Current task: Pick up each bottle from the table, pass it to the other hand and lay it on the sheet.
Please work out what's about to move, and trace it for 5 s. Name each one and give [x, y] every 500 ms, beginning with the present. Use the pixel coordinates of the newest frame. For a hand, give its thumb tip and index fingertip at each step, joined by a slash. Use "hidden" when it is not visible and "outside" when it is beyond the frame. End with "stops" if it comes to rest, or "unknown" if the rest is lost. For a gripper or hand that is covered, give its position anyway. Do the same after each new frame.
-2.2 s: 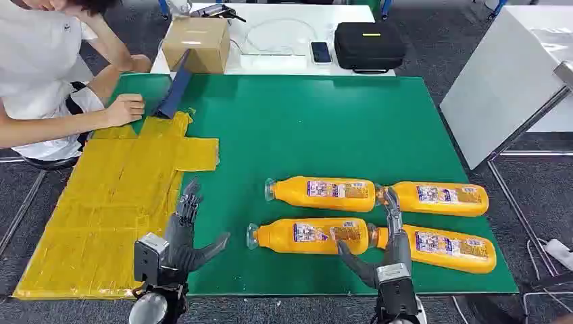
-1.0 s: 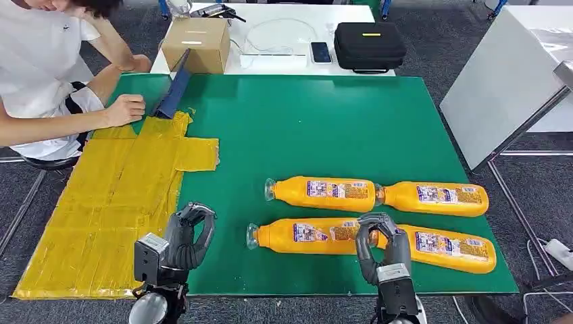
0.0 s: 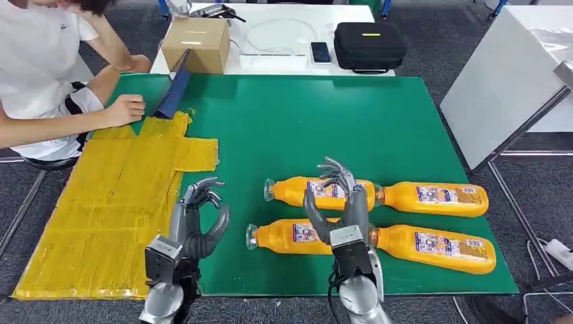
left robot hand: [227, 206]/[224, 183] [235, 217]/[195, 157] [235, 214]/[196, 155] [237, 214]/[200, 154] [239, 214]/[204, 154] [242, 215]/[208, 155] [244, 214]/[211, 155] [244, 214]/[212, 155] [243, 213]/[210, 155] [240, 211]/[208, 154] [238, 210]/[205, 153]
right robot hand: [308, 190]/[320, 175] [303, 194]/[337, 136] [311, 199]/[323, 144] [315, 211]/[317, 161] [323, 212]/[327, 164] [331, 213]/[337, 167] [335, 212]/[341, 168] [336, 212]/[341, 167] [337, 212]/[341, 169] [338, 211]/[341, 172] [338, 210]/[340, 175]

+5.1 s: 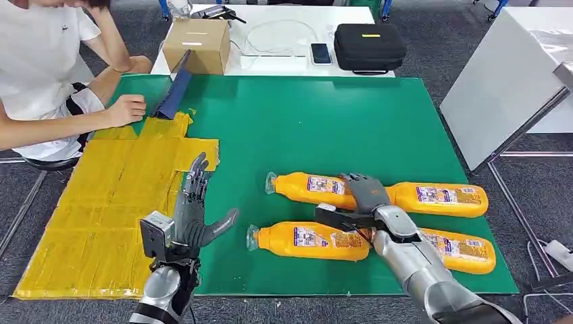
orange detergent bottle: [322, 191] [321, 172] [321, 154] [280, 169] [257, 179] [246, 187] [228, 200] [221, 204] [214, 195] [190, 168] [171, 174]
left robot hand: [237, 209]/[204, 153] [245, 215]/[217, 157] [252, 221]/[230, 161] [256, 223]/[233, 163] [257, 222]/[231, 165] [254, 219]/[225, 165] [250, 220]/[225, 161] [247, 219]/[230, 172] [243, 207]/[227, 171] [221, 175]/[208, 152] [192, 190]/[184, 154]
right robot hand: [338, 210]/[340, 175] [339, 198]/[347, 161] [339, 186]/[355, 147] [295, 207]/[311, 163] [270, 220]/[286, 175] [257, 227]/[272, 183] [244, 240]/[254, 193] [238, 244]/[246, 196] [243, 237]/[258, 179] [252, 223]/[277, 157] [253, 213]/[281, 144]

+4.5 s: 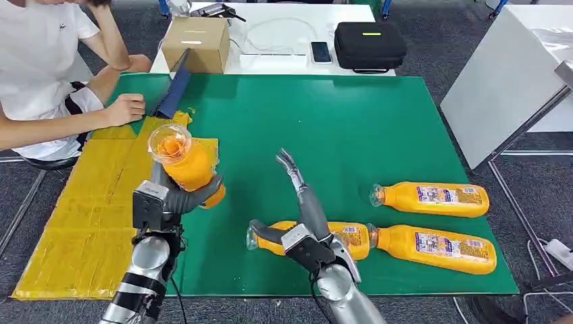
orange detergent bottle: [190, 168] [171, 174] [157, 183] stops
left robot hand: [221, 175]/[208, 152] [192, 190]/[184, 154] [174, 202]/[171, 158] [175, 203]/[171, 160] [180, 199]/[174, 158] [191, 200]/[176, 158] [203, 199]/[173, 156] [211, 201]/[180, 155] [218, 202]/[184, 154] stops
right robot hand: [252, 223]/[277, 157] [253, 213]/[281, 144] [250, 209]/[277, 136] [243, 214]/[266, 138] [240, 218]/[260, 144] [242, 225]/[254, 154] [255, 238]/[254, 174] [278, 253]/[268, 198] [298, 264]/[281, 216] [306, 261]/[292, 213] [314, 257]/[302, 209]
human hand on the right: [75, 4]/[65, 1] [73, 5]/[63, 1] [69, 6]/[59, 2] [67, 9]/[56, 3] [66, 8]/[55, 3] [63, 6]/[52, 1] outside outside outside outside outside

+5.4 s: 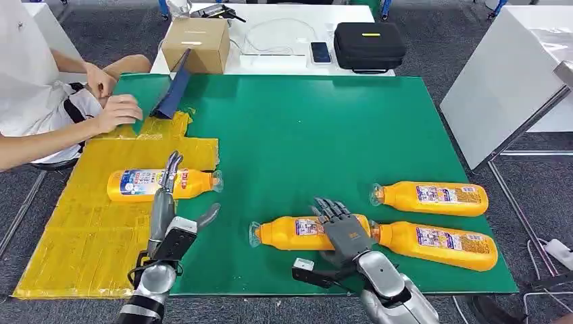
orange detergent bottle: [161, 184] [146, 171] [122, 43] [130, 45] [137, 47] stops
orange detergent bottle: [312, 233] [317, 225] [317, 224] [314, 197] [311, 177] [296, 184] [264, 197] [255, 197] [251, 199] [244, 192] [218, 170]
left robot hand: [218, 204]/[182, 155] [223, 204]/[186, 153] [227, 205]/[190, 151] [247, 217]/[219, 157] [266, 229]/[247, 162] [275, 232]/[261, 164] [279, 226]/[264, 159] [276, 221]/[265, 161] [273, 220]/[269, 175] [266, 210]/[256, 171] [236, 187]/[226, 148]
right robot hand: [321, 254]/[310, 207] [324, 245]/[316, 209] [324, 244]/[316, 207] [321, 224]/[327, 183] [316, 207]/[335, 165] [300, 215]/[316, 171] [276, 233]/[284, 183] [267, 235]/[273, 185] [261, 235]/[268, 187] [256, 236]/[269, 185] [254, 231]/[280, 173]
human hand on the left: [128, 97]/[138, 102] [138, 156]/[140, 191] [115, 61]/[140, 65] [102, 58]/[118, 63] [99, 56]/[107, 61] [118, 56]/[125, 61] stops
human hand on the right: [97, 96]/[105, 98] [98, 95]/[108, 93] [97, 95]/[107, 95] [96, 99]/[106, 101] [92, 107]/[102, 113] [81, 129]/[87, 140] [73, 145]/[78, 154] [65, 139]/[77, 149] [57, 138]/[70, 151] [69, 135]/[77, 146] [83, 127]/[88, 138]

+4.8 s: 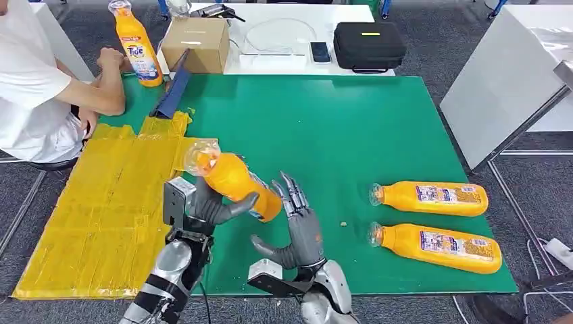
orange detergent bottle: [235, 182] [191, 153] [162, 176] [158, 182] [158, 180] [160, 175] [162, 171] [162, 168] [161, 166] [174, 132] [207, 54]
left robot hand: [257, 194]/[242, 158] [204, 175]/[202, 132] [183, 193]/[182, 155] [181, 196]/[177, 152] [186, 194]/[171, 146] [193, 189]/[165, 139] [200, 187]/[162, 134] [209, 190]/[174, 133] [219, 194]/[186, 132] [225, 195]/[194, 130] [226, 192]/[194, 127]
right robot hand: [252, 236]/[272, 182] [256, 222]/[292, 160] [264, 217]/[304, 154] [261, 217]/[298, 155] [277, 216]/[304, 156] [296, 214]/[314, 159] [321, 213]/[329, 161] [362, 213]/[369, 163] [403, 212]/[409, 165] [431, 213]/[436, 168] [439, 215]/[445, 173]
human hand on the left: [118, 56]/[124, 60] [118, 56]/[124, 60] [119, 56]/[125, 60] [119, 56]/[125, 60] [106, 54]/[109, 56] [90, 51]/[88, 51] [87, 56]/[81, 55] [135, 88]/[135, 97] [183, 120]/[188, 139] [206, 104]/[215, 126] [189, 17]/[201, 28]
human hand on the right: [82, 126]/[87, 138] [84, 127]/[90, 138] [85, 127]/[90, 137] [85, 127]/[90, 137] [85, 127]/[91, 137] [86, 126]/[91, 137] [86, 125]/[92, 135] [89, 118]/[97, 125] [92, 111]/[101, 116] [92, 112]/[101, 117] [88, 125]/[93, 135]

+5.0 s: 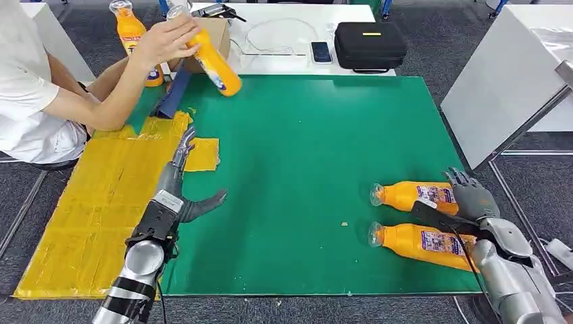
orange detergent bottle: [137, 47] [137, 47] [140, 47] [141, 48] [140, 33] [161, 40] [197, 67] [199, 63] [197, 62] stops
orange detergent bottle: [432, 198] [432, 196] [428, 195] [429, 196] [429, 198] [418, 196] [401, 192] [373, 144] [336, 142] [297, 153] [264, 169]
left robot hand: [226, 192]/[194, 127] [233, 190]/[203, 124] [243, 192]/[216, 127] [246, 192]/[220, 128] [249, 192]/[224, 127] [250, 194]/[225, 130] [250, 198]/[225, 134] [258, 204]/[235, 139] [264, 205]/[242, 141] [268, 205]/[247, 143] [270, 200]/[250, 136]
right robot hand: [439, 215]/[445, 173] [441, 213]/[446, 171] [436, 211]/[439, 175] [436, 213]/[436, 179] [435, 215]/[435, 182] [425, 214]/[427, 182] [407, 211]/[415, 181] [380, 181]/[392, 135] [341, 179]/[355, 135] [300, 186]/[315, 145] [271, 201]/[282, 164]
human hand on the left: [189, 17]/[201, 28] [201, 9]/[213, 19] [207, 8]/[218, 19] [152, 11]/[163, 13] [114, 8]/[107, 4] [135, 8]/[128, 7] [188, 13]/[201, 20] [191, 9]/[206, 15] [189, 8]/[204, 14] stops

